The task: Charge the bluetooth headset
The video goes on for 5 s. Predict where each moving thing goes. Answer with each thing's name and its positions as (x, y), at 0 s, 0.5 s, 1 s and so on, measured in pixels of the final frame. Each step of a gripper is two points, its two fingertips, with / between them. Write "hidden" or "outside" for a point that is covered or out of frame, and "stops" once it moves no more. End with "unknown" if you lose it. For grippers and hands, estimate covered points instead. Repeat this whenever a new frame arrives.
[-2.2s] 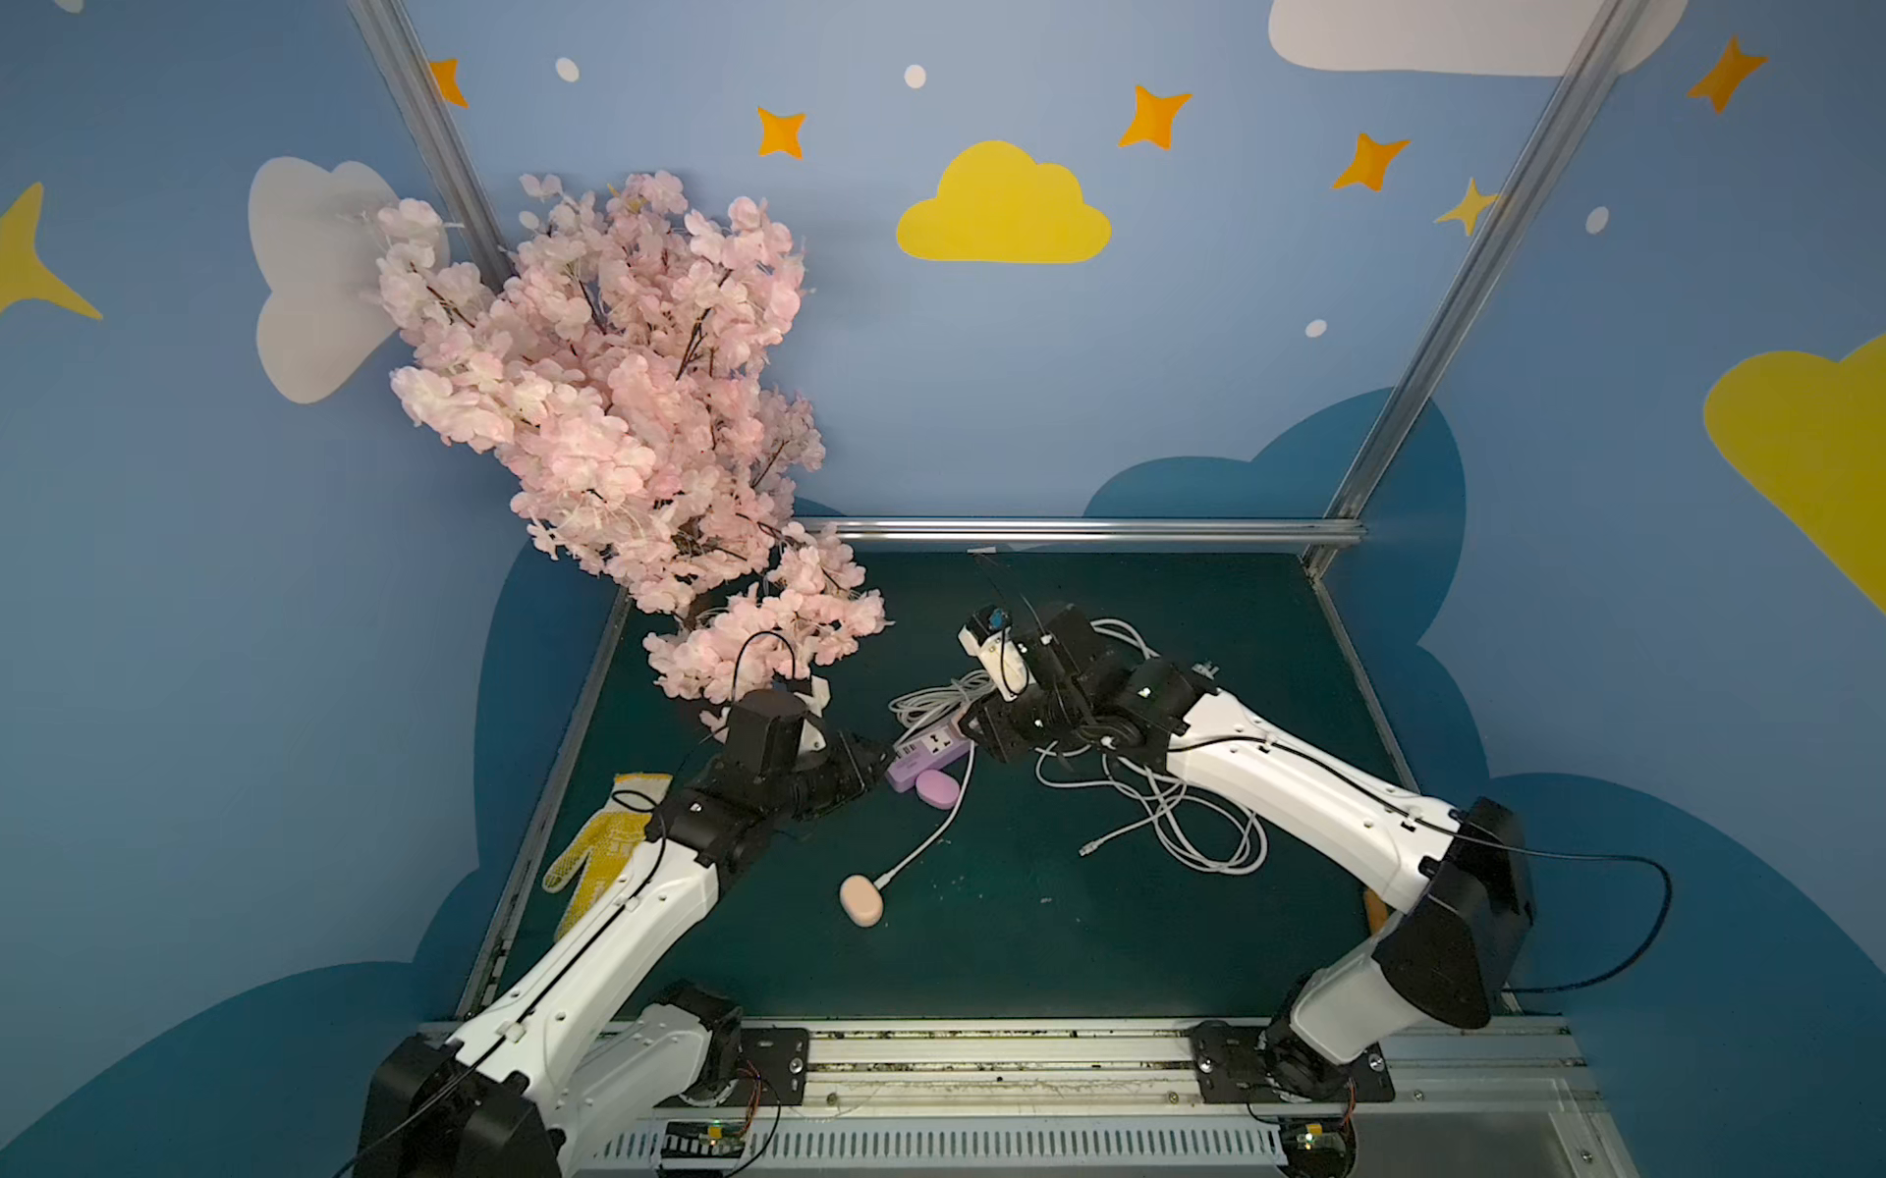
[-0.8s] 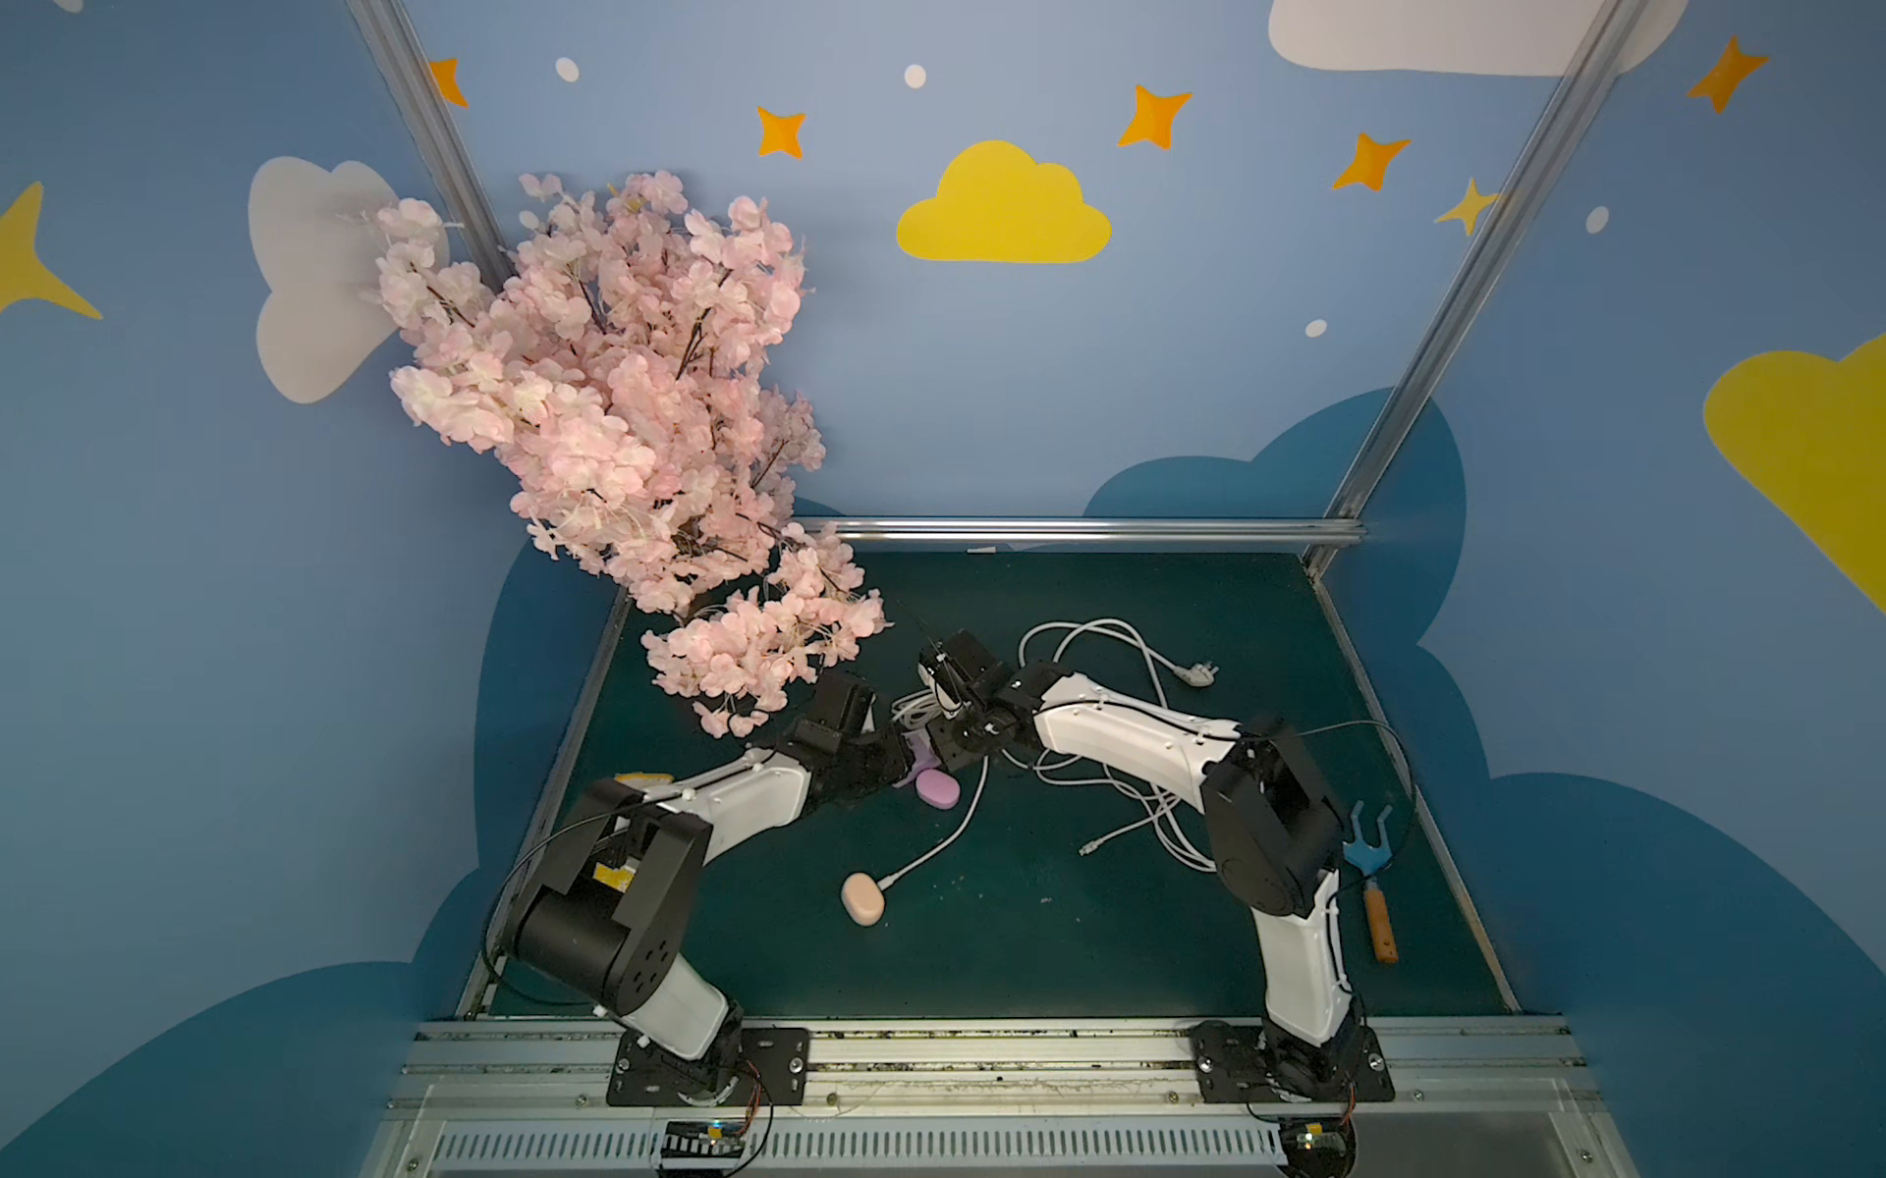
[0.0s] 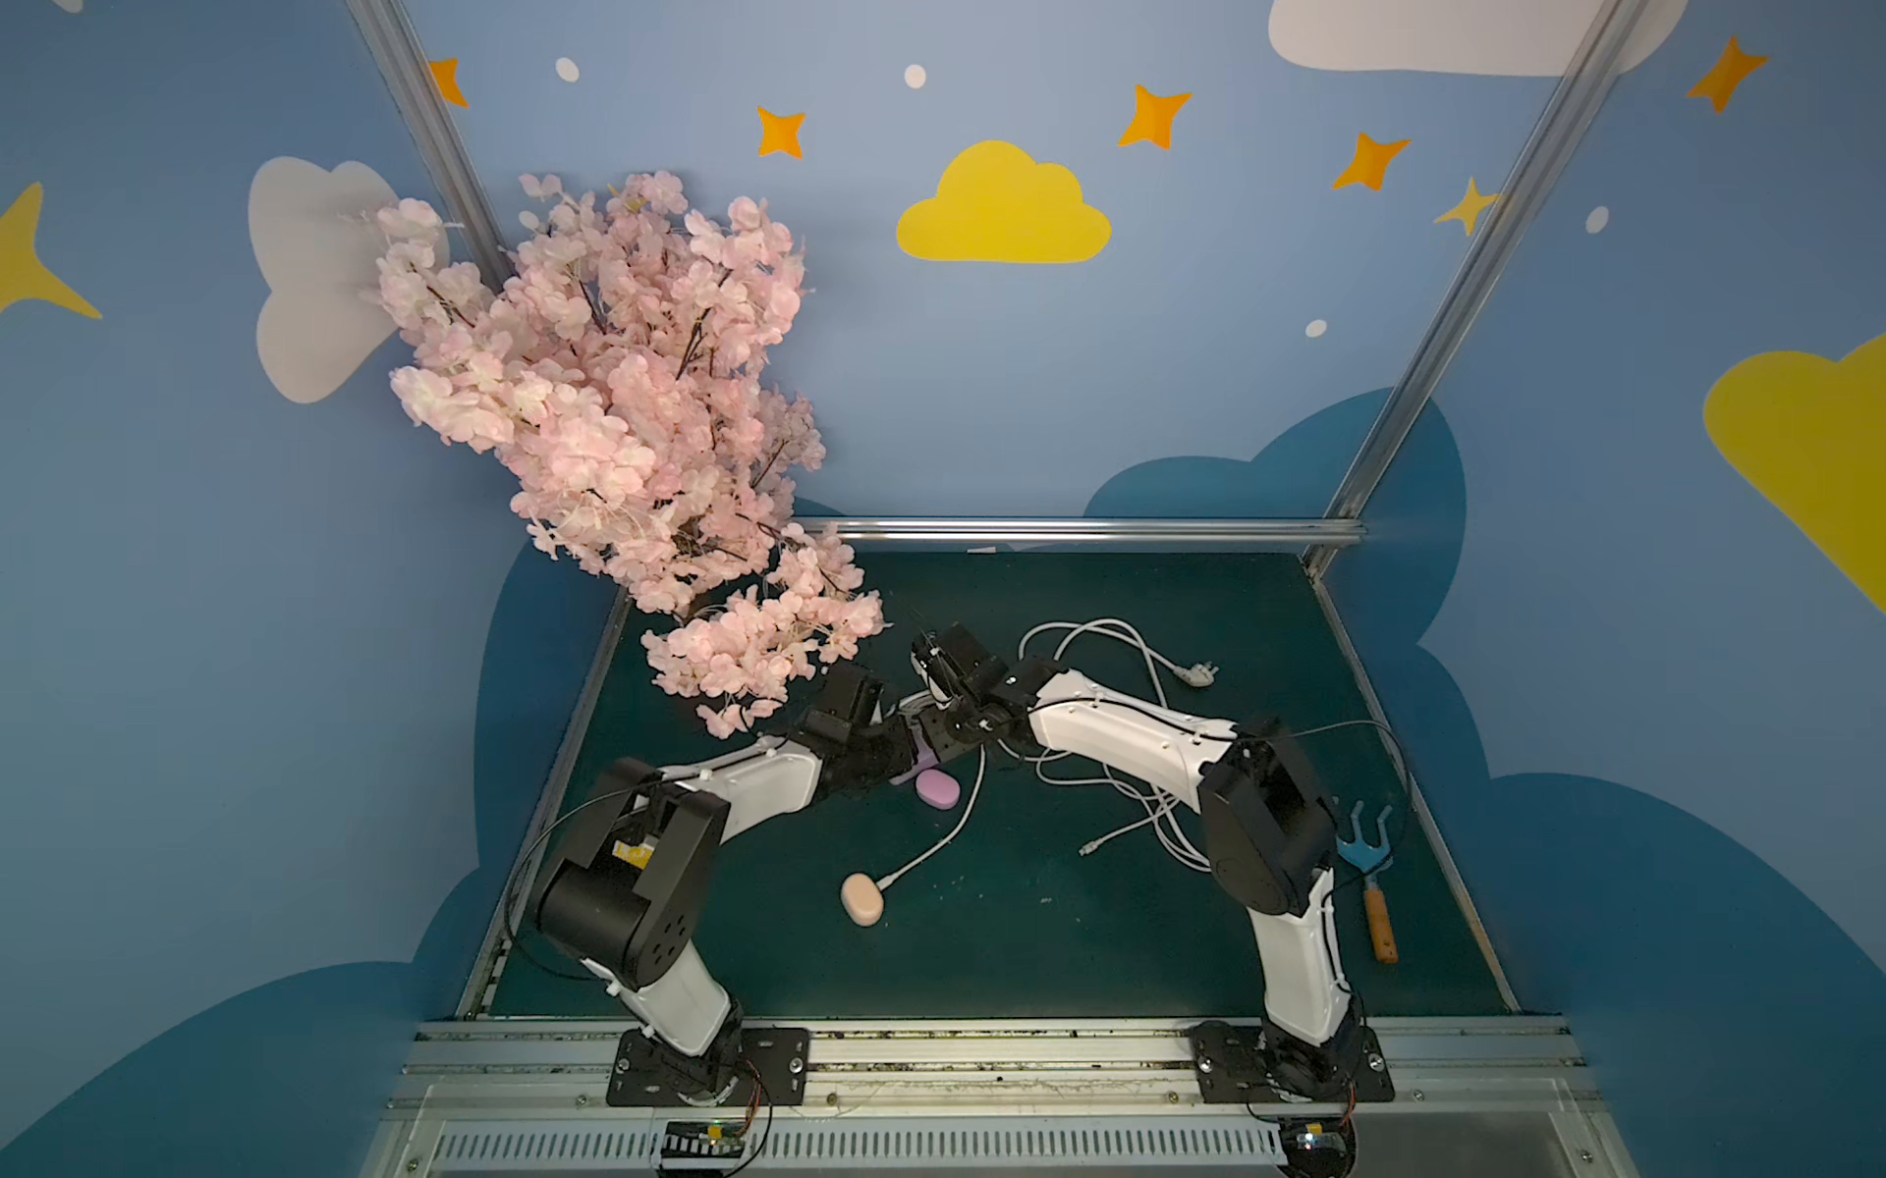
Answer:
left gripper: (919, 742)/(911, 769) (916, 742)/(908, 769) (916, 742)/(908, 769) (913, 743)/(904, 771) (910, 744)/(901, 773) (909, 743)/(900, 773) (913, 738)/(904, 766) (916, 732)/(907, 758) (920, 723)/(912, 749) (925, 713)/(919, 736) (925, 689)/(919, 710)

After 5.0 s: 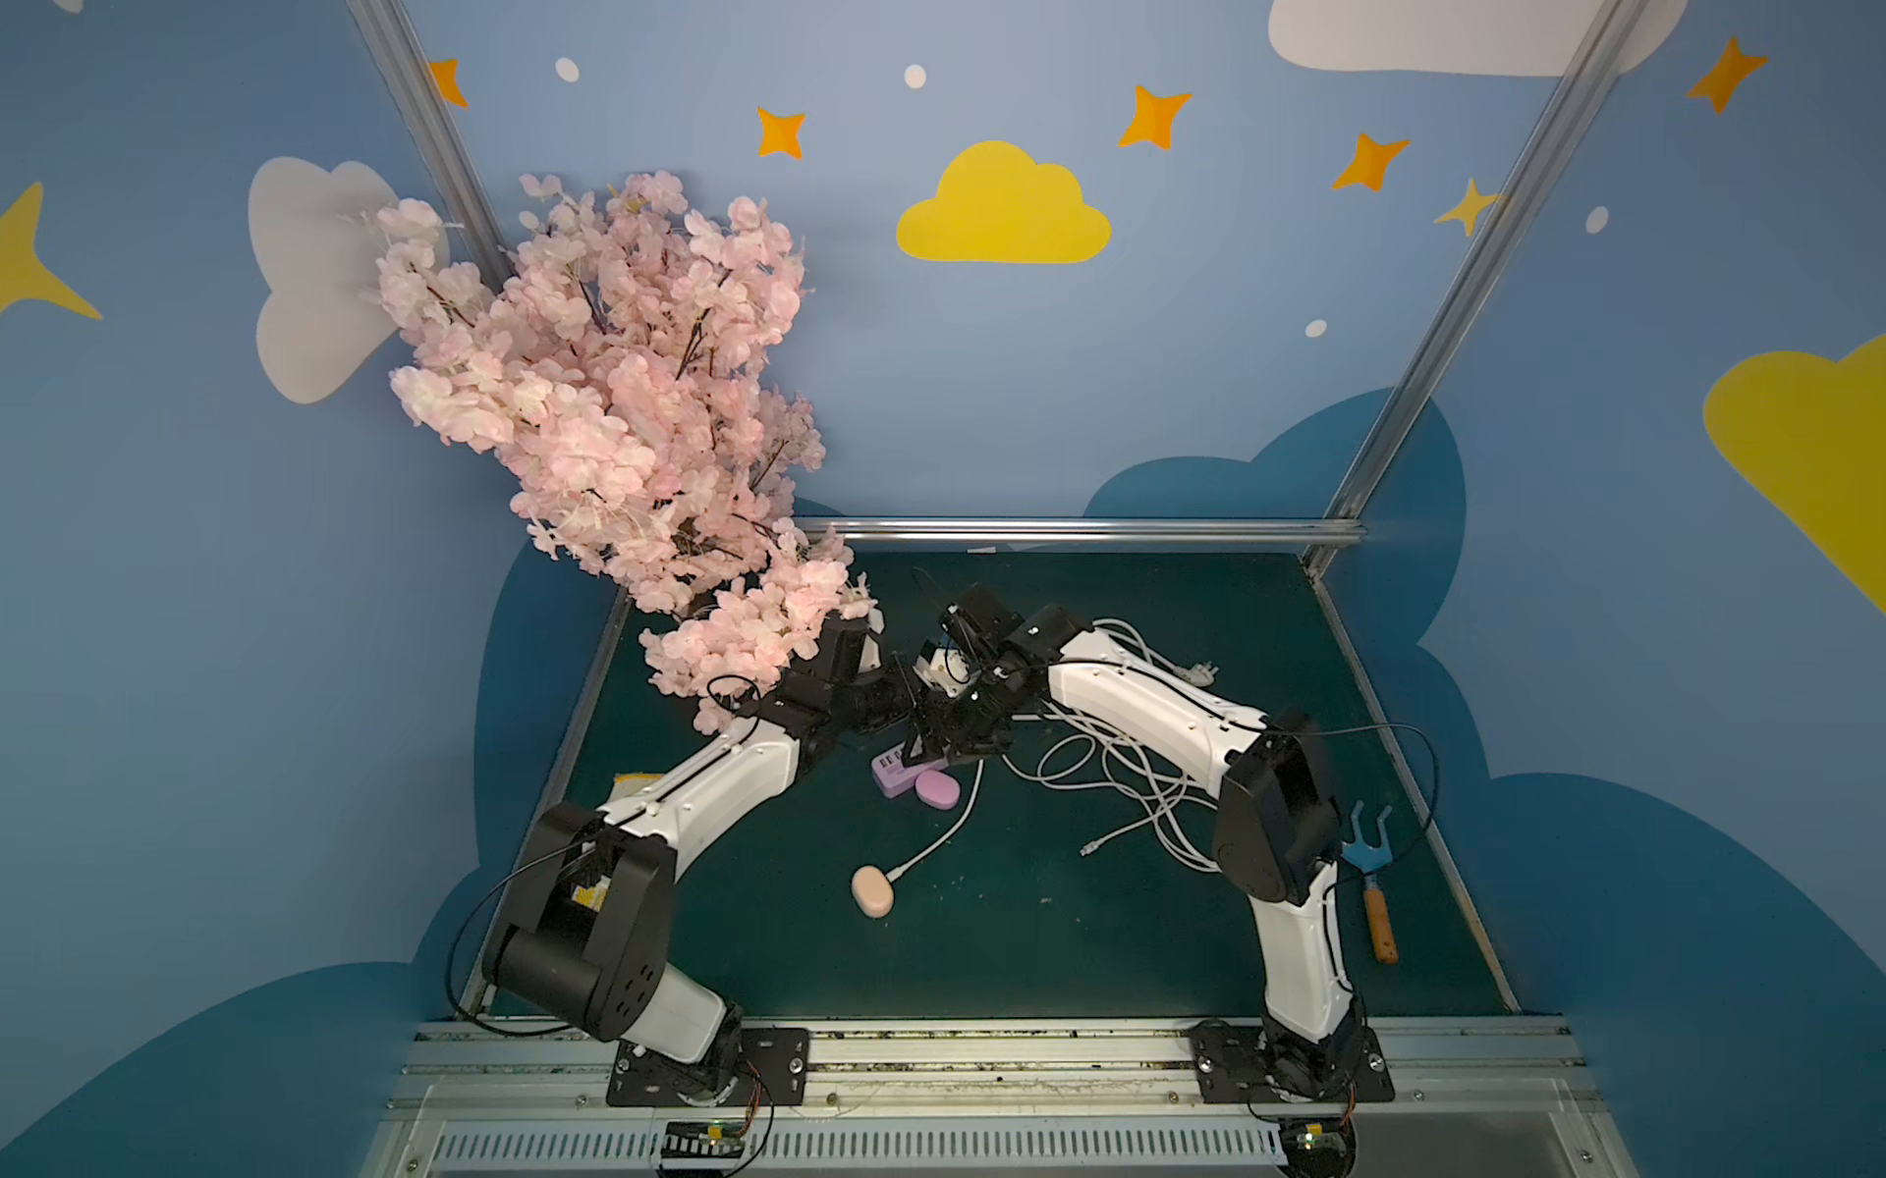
left gripper: (925, 689)/(919, 710) (884, 763)/(878, 783) (874, 750)/(871, 772) (894, 768)/(890, 795) (944, 766)/(938, 795) (948, 766)/(942, 795) (913, 771)/(908, 800) (867, 778)/(863, 807) (820, 792)/(826, 822) stops
right gripper: (908, 745)/(928, 763) (975, 677)/(987, 698) (1050, 711)/(1065, 733) (1114, 843)/(1129, 862) (1114, 832)/(1128, 852) (1102, 809)/(1111, 827) (1038, 800)/(1055, 820) (962, 794)/(988, 817) (925, 798)/(957, 821) (922, 796)/(954, 819) (926, 814)/(959, 838)

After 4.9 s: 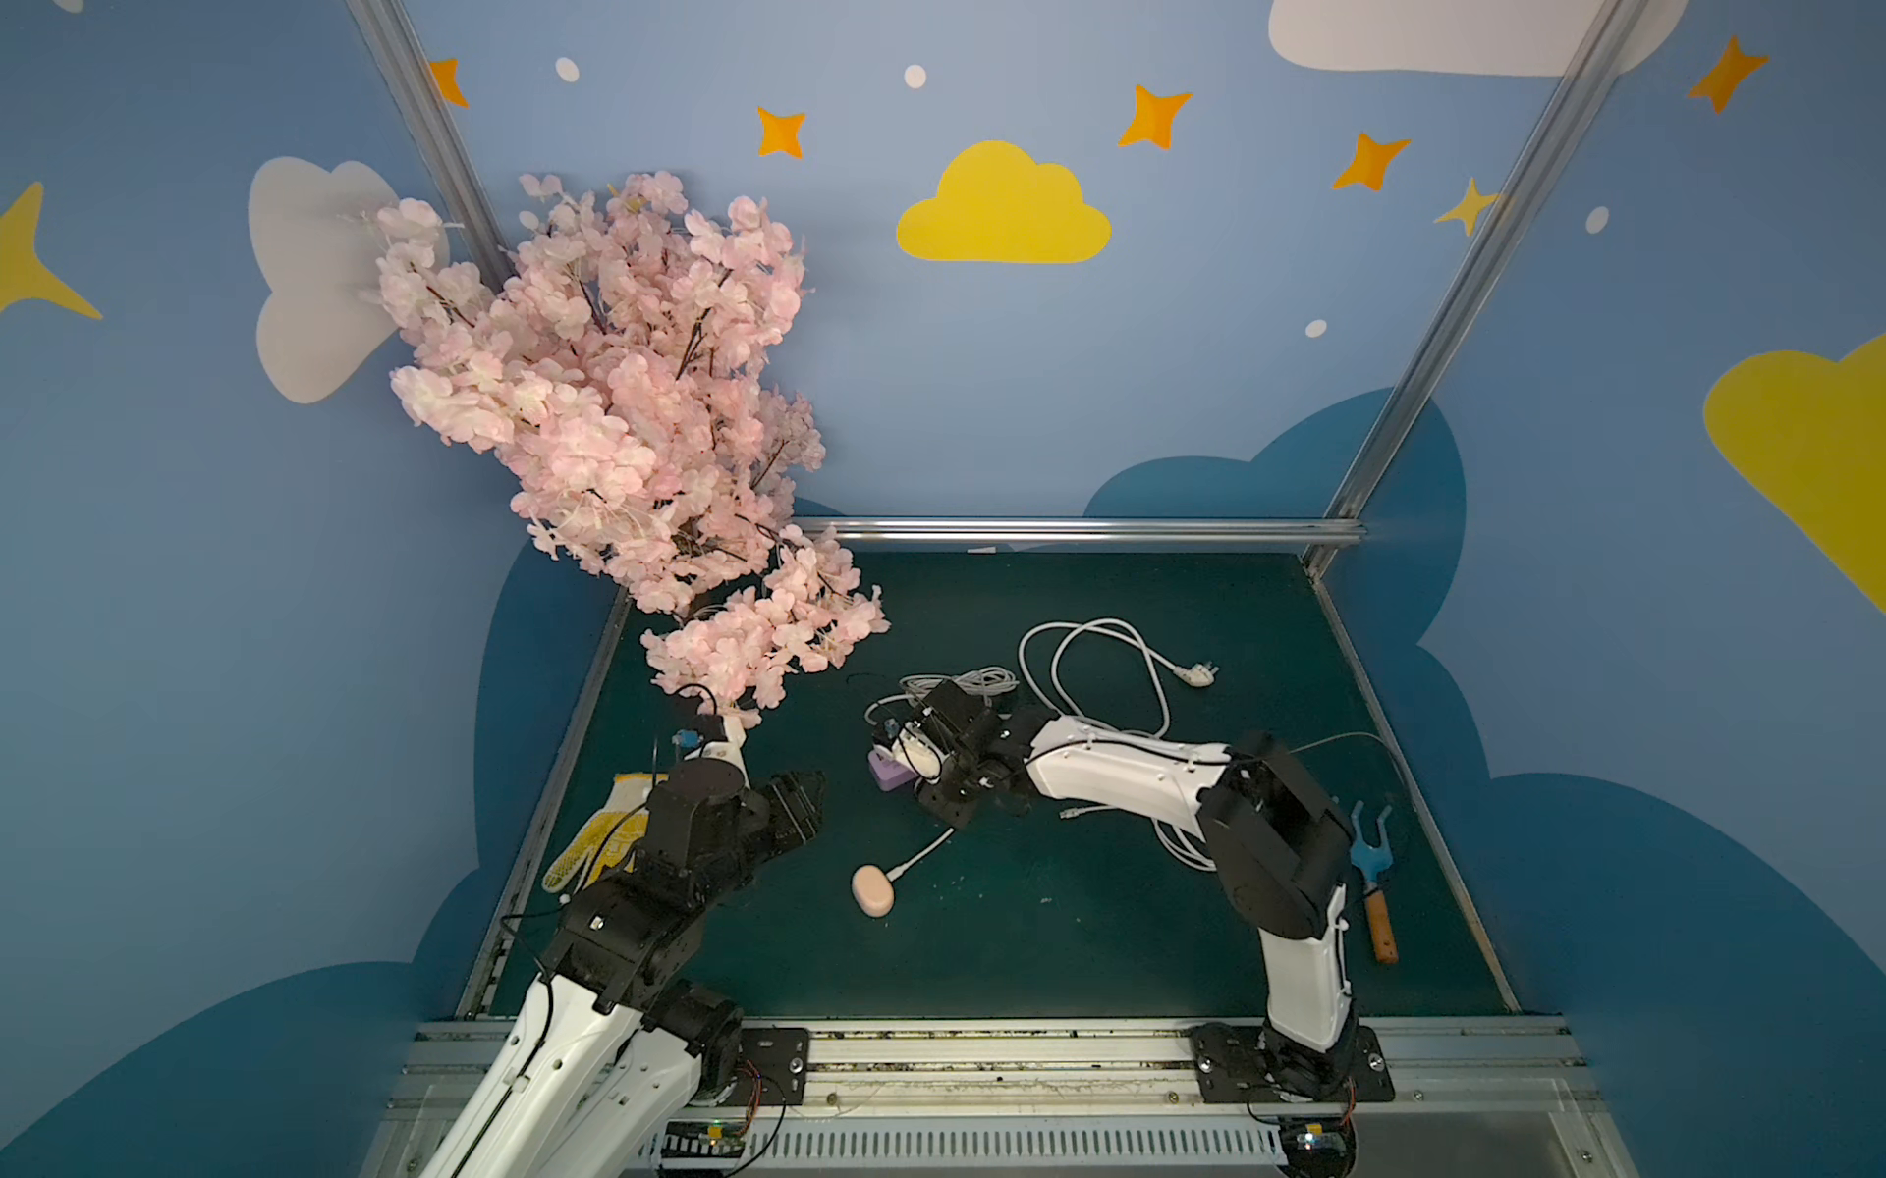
left gripper: (810, 789)/(819, 819) (825, 785)/(830, 815) (849, 786)/(849, 816) (878, 789)/(875, 816) (872, 783)/(869, 810) (898, 787)/(894, 813) (923, 788)/(917, 815) (941, 783)/(936, 809) stops
right gripper: (919, 798)/(952, 822) (951, 878)/(986, 904) (961, 910)/(996, 937) (987, 895)/(1020, 925) (1002, 954)/(1037, 984) (1030, 882)/(1055, 907) (1060, 822)/(1077, 844) (1101, 811)/(1112, 836) (1109, 787)/(1118, 810) (1100, 776)/(1109, 795) (1087, 777)/(1097, 794)

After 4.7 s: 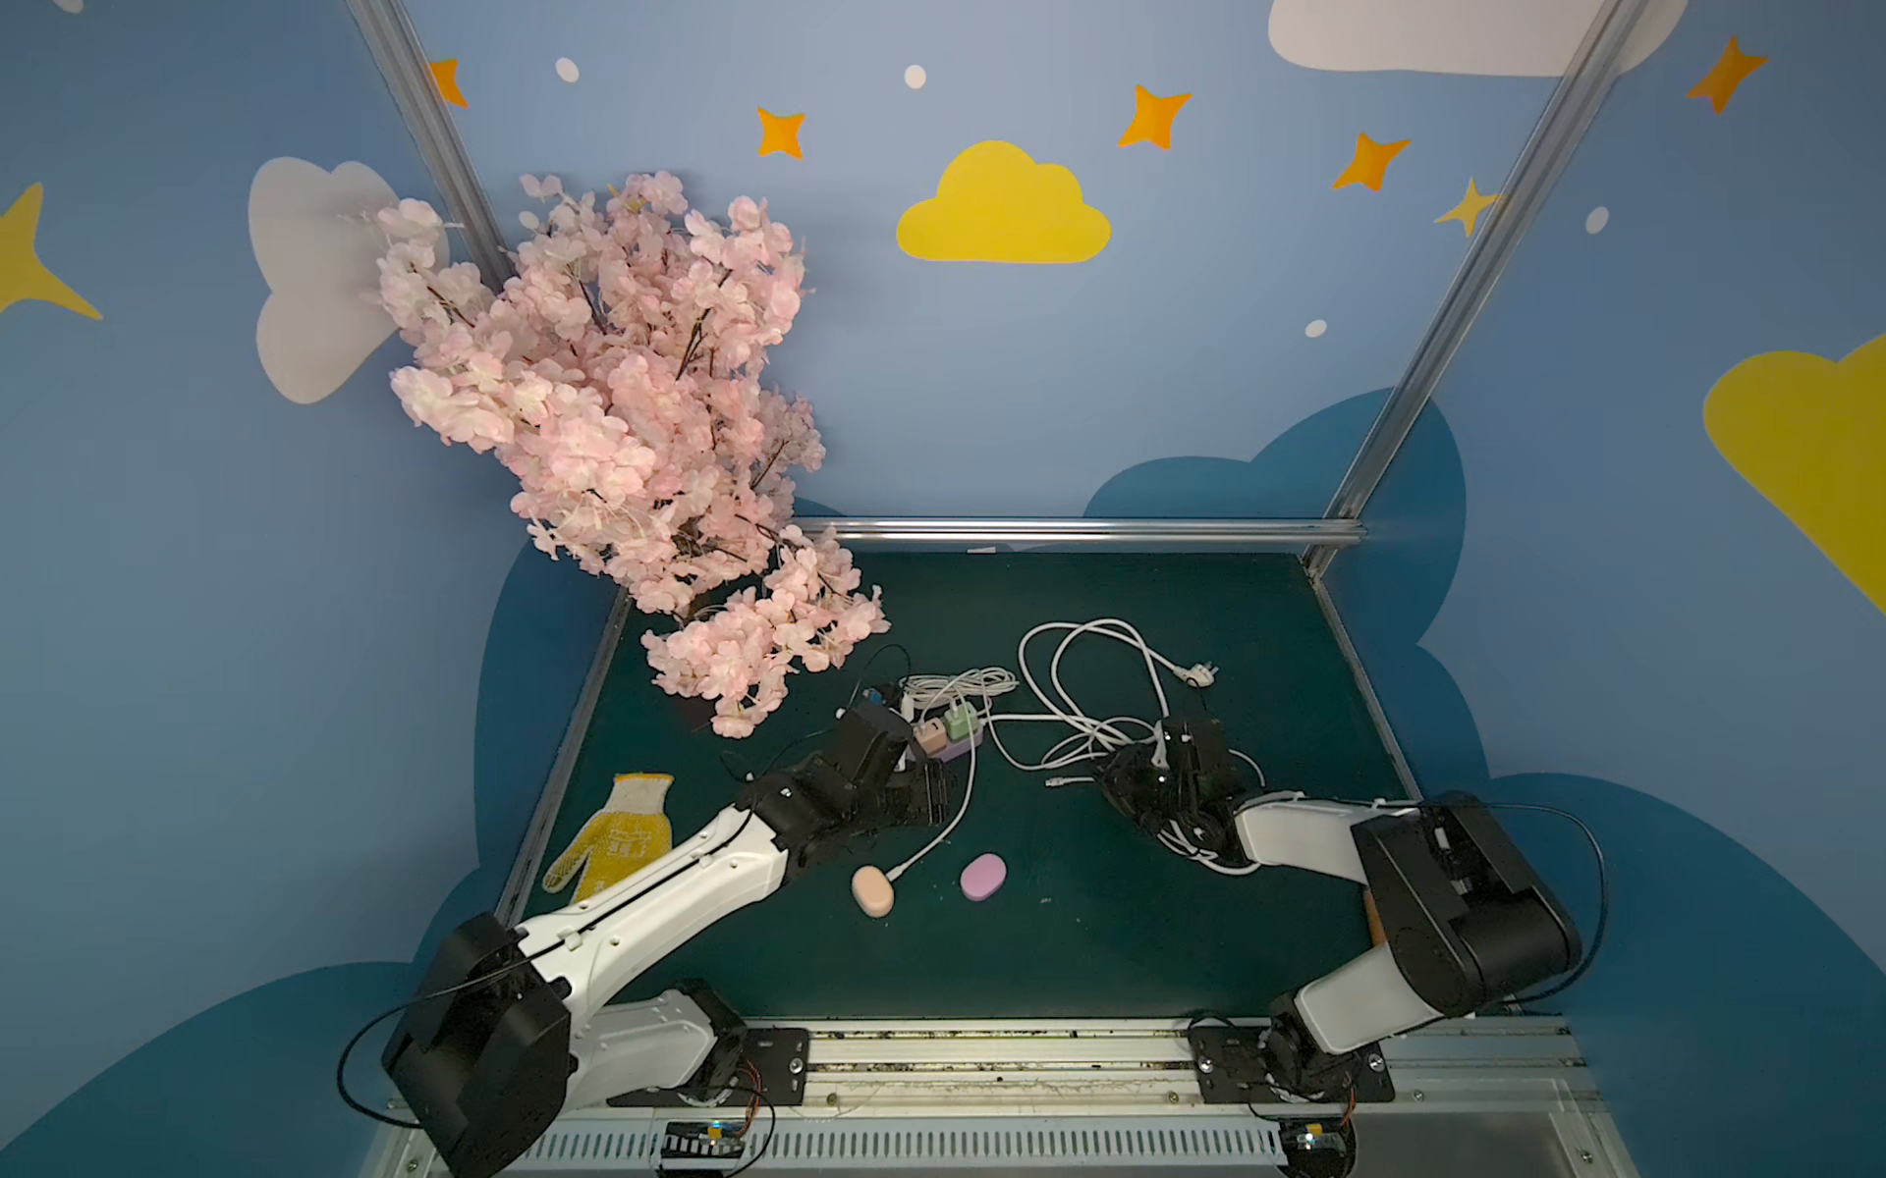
left gripper: (949, 780)/(943, 807) (948, 780)/(943, 807) (946, 780)/(943, 807) (942, 777)/(939, 804) (935, 772)/(932, 799) (928, 766)/(925, 792) (948, 759)/(947, 782) (975, 756)/(974, 775) (1020, 761)/(1017, 772) (1018, 749)/(1016, 761) (1013, 737)/(1013, 749)
right gripper: (1096, 772)/(1105, 789) (1082, 781)/(1091, 797) (1067, 791)/(1078, 804) (1068, 797)/(1081, 810) (1072, 800)/(1086, 813) (1064, 804)/(1076, 813) (1034, 789)/(1044, 798) (1010, 775)/(1018, 785) (1009, 765)/(1014, 777) stops

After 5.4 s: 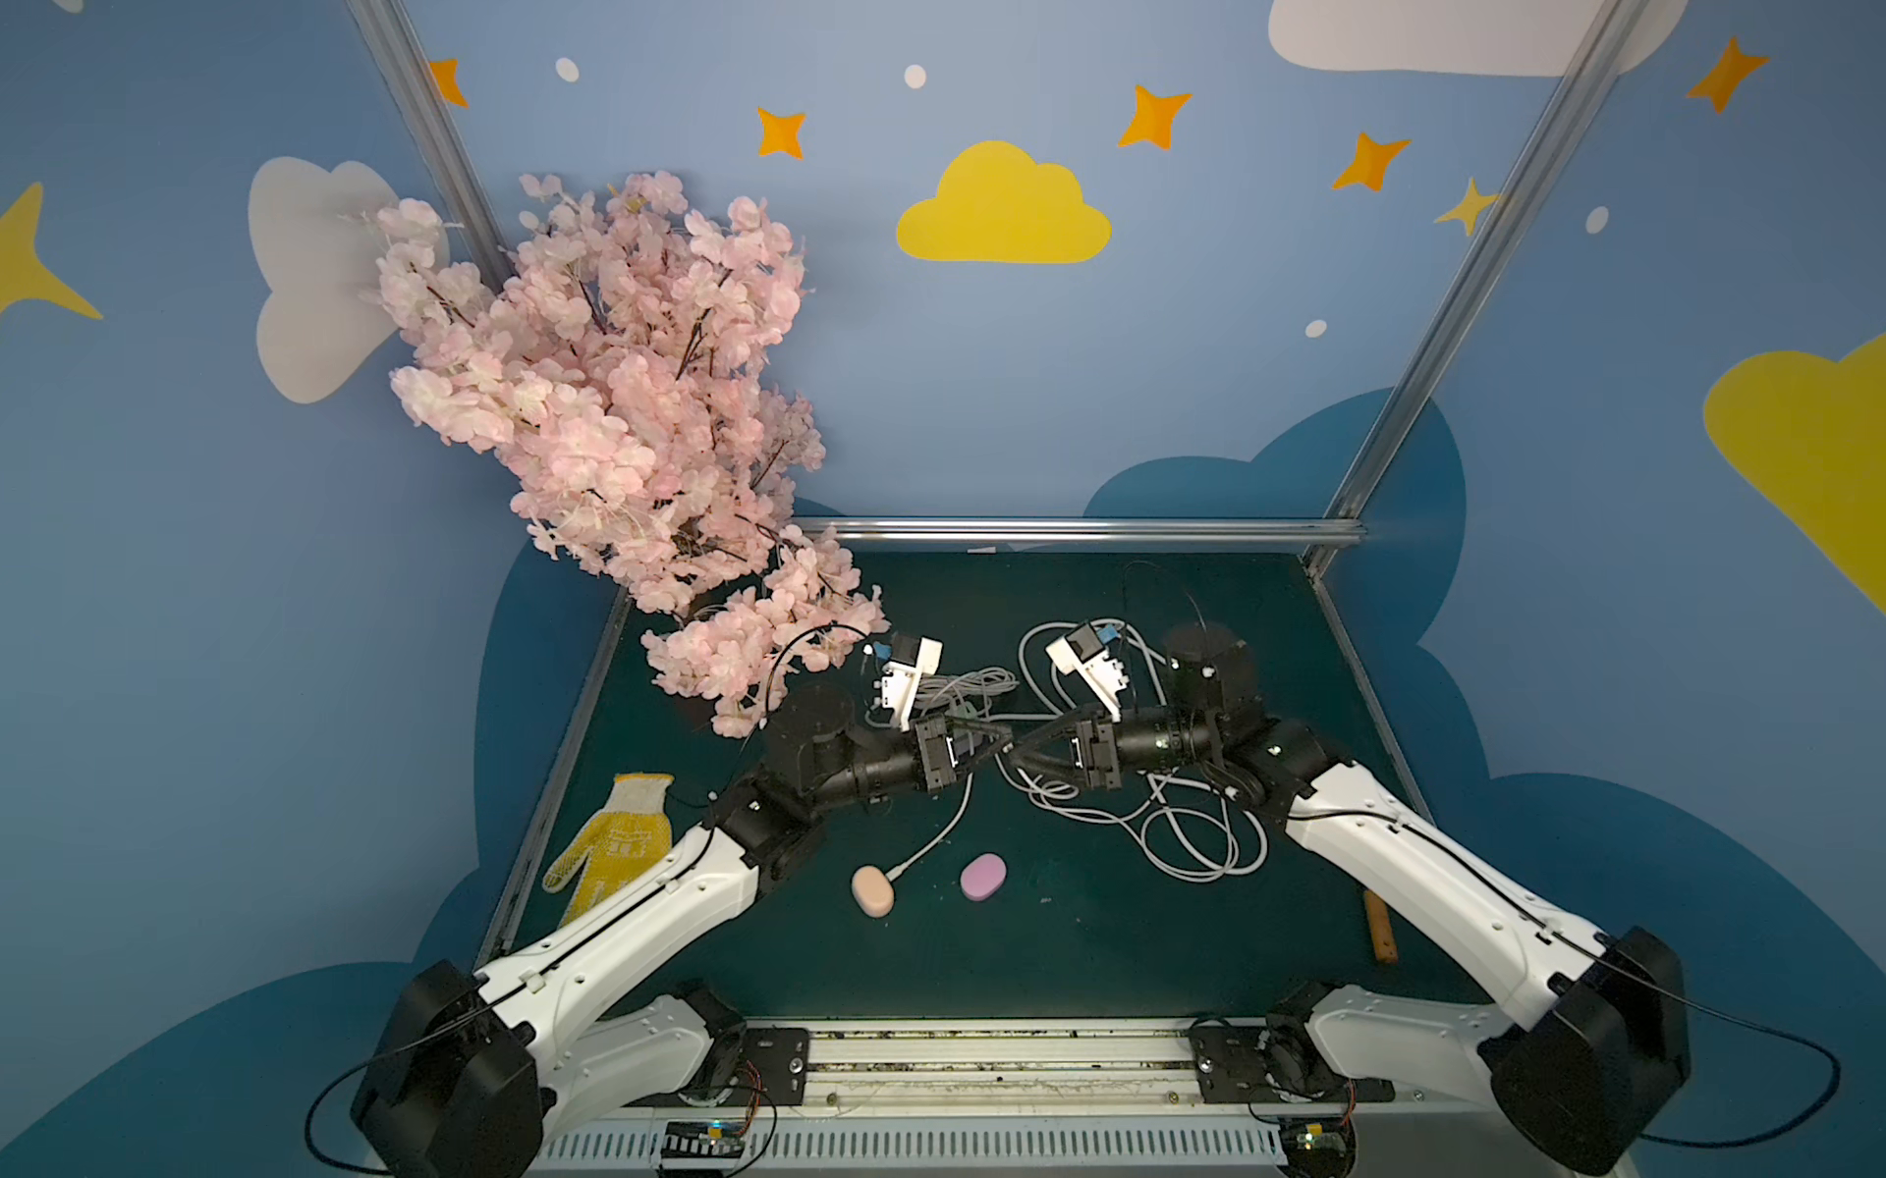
purple earbud case: (981, 875) (981, 875) (981, 875) (981, 875) (981, 875) (981, 875) hidden hidden hidden (1002, 780) (1006, 792)
left gripper: (1011, 730)/(1011, 742) (1008, 722)/(1008, 733) (1008, 719)/(1008, 733) (993, 716)/(993, 739) (1008, 842)/(993, 878) (1025, 869)/(996, 898) (1020, 871)/(990, 900) (1016, 871)/(986, 900) (1014, 869)/(984, 898) (1023, 780)/(1008, 801) (1027, 792)/(1009, 813)
right gripper: (1014, 742)/(1017, 754) (1008, 730)/(1011, 742) (1008, 732)/(1011, 744) (1008, 739)/(1011, 751) (1064, 825)/(1070, 836) (1096, 845)/(1102, 857) (1106, 838)/(1111, 850) (1111, 833)/(1117, 845) (1111, 833)/(1117, 845) (1061, 828)/(1067, 836) (1049, 816)/(1054, 825)

